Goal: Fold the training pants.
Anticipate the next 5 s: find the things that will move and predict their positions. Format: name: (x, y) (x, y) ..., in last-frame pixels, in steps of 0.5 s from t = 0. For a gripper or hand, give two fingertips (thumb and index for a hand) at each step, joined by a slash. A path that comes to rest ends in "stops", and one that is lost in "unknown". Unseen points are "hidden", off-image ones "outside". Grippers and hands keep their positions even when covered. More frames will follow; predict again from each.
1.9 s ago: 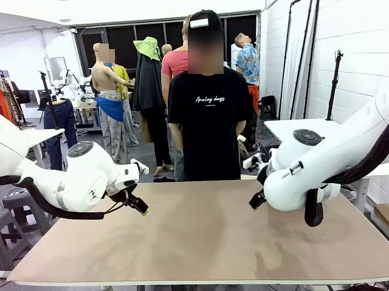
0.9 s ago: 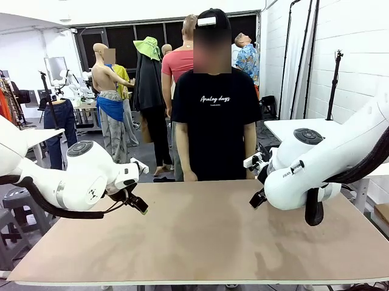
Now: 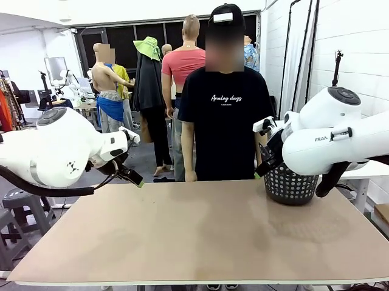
gray training pants: (292, 177) (292, 177) (292, 177) (292, 177) (292, 174) (292, 169) (292, 165) (288, 137) (278, 79) (211, 79) (194, 117)
hand on the left: (196, 180)/(192, 187) (208, 176)/(204, 183) (219, 173)/(216, 179) (266, 134)/(270, 141) (279, 123)/(284, 130) (280, 122)/(285, 128) (281, 121)/(286, 126) (279, 72)/(282, 74) outside outside (175, 85)/(176, 92)
hand on the right: (258, 176)/(260, 183) (258, 176)/(260, 183) (257, 176)/(260, 183) (257, 176)/(260, 183) (260, 166)/(263, 173) (264, 154)/(267, 159) (268, 141)/(270, 146) outside outside outside (227, 105)/(226, 113)
robot's left gripper: (140, 183)/(123, 175) (134, 179)/(116, 171) (134, 176)/(116, 167) stops
robot's right gripper: (275, 167)/(257, 178) (278, 163)/(261, 174) (279, 157)/(262, 168) stops

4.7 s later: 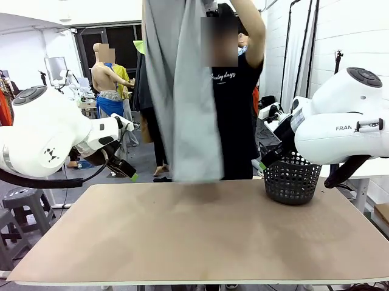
gray training pants: (184, 79) (201, 142) (207, 167) (196, 128) (190, 96) (200, 94) (200, 111) (209, 136) (213, 141) (218, 141) (221, 139)
hand on the left: outside (175, 85)/(176, 92) (184, 132)/(185, 140) (163, 73)/(165, 82) (146, 20)/(148, 30) (142, 5)/(144, 11) (144, 28)/(150, 40) (179, 51)/(183, 53) (191, 55)/(197, 53) (194, 54)/(202, 53) (188, 56)/(192, 51)
hand on the right: outside (227, 105)/(226, 113) (234, 132)/(233, 141) (232, 63)/(229, 73) (232, 6)/(228, 15) (239, 2)/(235, 4) (231, 17)/(224, 25) (211, 54)/(206, 59) (211, 61)/(206, 65) (214, 61)/(209, 65) (219, 56)/(214, 60)

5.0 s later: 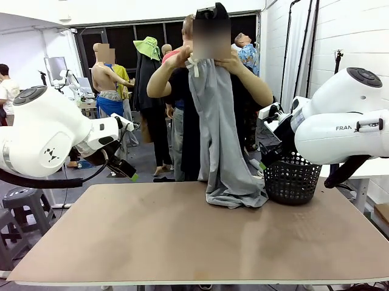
gray training pants: (221, 139) (208, 121) (202, 104) (180, 94) (177, 88) (187, 109) (196, 129) (197, 136) (196, 139) (197, 141) (199, 143)
hand on the left: (188, 56)/(192, 51) (199, 23)/(198, 35) (184, 0)/(182, 3) outside outside outside (198, 49)/(195, 58) (184, 67)/(182, 77) (190, 78)/(189, 87) (198, 83)/(196, 93) (205, 87)/(204, 99)
hand on the right: (219, 56)/(214, 60) (205, 26)/(199, 29) (224, 76)/(218, 82) (208, 118)/(201, 124) (206, 136)/(201, 144) (209, 98)/(203, 104) (213, 60)/(205, 64) (201, 69)/(194, 75) (216, 72)/(221, 68) (233, 108)/(238, 107) (249, 152)/(252, 157)

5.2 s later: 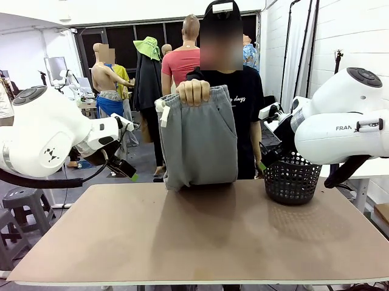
gray training pants: (199, 144) (200, 147) (203, 152) (203, 155) stops
hand on the left: (208, 89)/(207, 101) (210, 92)/(208, 104) (214, 100)/(212, 112) (214, 106)/(212, 117) (214, 105)/(211, 117) (213, 104)/(211, 116) (216, 104)/(213, 116) (218, 104)/(215, 116) (218, 102)/(215, 114) stops
robot's left gripper: (134, 176)/(116, 167) (134, 176)/(116, 167) (134, 176)/(116, 167) (132, 179)/(115, 168) (121, 184)/(114, 166) (121, 184)/(117, 165) (123, 185)/(119, 166) (136, 181)/(134, 163) (148, 181)/(146, 163) (148, 181)/(147, 163) (155, 170)/(153, 152)
robot's right gripper: (280, 156)/(262, 168) (280, 156)/(262, 168) (280, 156)/(262, 168) (279, 156)/(262, 169) (277, 158)/(271, 178) (274, 161)/(273, 182) (273, 160)/(271, 181) (259, 155)/(258, 176) (245, 155)/(245, 175) (245, 155)/(245, 174) (240, 149)/(240, 167)

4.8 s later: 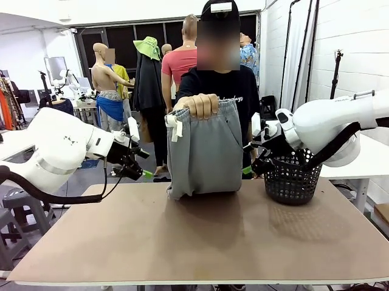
hand on the left: (219, 100)/(215, 113) (218, 100)/(215, 113) (219, 100)/(216, 113) (220, 100)/(217, 112) (220, 99)/(217, 110) (221, 98)/(218, 110) (222, 98)/(218, 109) (232, 96)/(221, 110) (232, 94)/(220, 109) (231, 92)/(219, 108) (232, 103)/(219, 115)
robot's left gripper: (150, 174)/(148, 156) (162, 173)/(162, 155) (169, 172)/(170, 153) (177, 164)/(175, 147) (181, 159)/(178, 142) (184, 152)/(180, 136) (187, 149)/(184, 135) (191, 151)/(189, 135) (192, 144)/(190, 133) (191, 137)/(191, 133) (190, 137)/(190, 136)
robot's right gripper: (243, 153)/(242, 172) (239, 145)/(239, 164) (234, 147)/(236, 165) (231, 145)/(233, 163) (228, 140)/(231, 159) (225, 135)/(229, 154) (223, 128)/(228, 146) (222, 128)/(226, 145) (221, 128)/(224, 138) (220, 132)/(220, 135) (216, 141)/(216, 142)

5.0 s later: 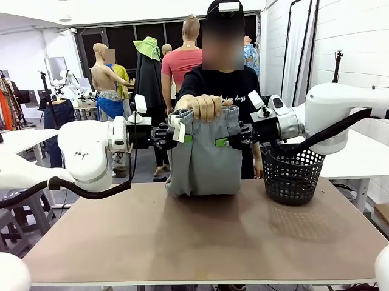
hand on the left: (232, 103)/(219, 115) (232, 96)/(219, 109) (211, 105)/(204, 102) (183, 137)/(181, 144) outside outside outside outside outside outside outside
hand on the right: (255, 171)/(258, 178) (255, 171)/(258, 178) (255, 170)/(257, 178) (245, 170)/(249, 178) (243, 163)/(243, 171) (243, 158)/(239, 166) outside outside outside outside outside

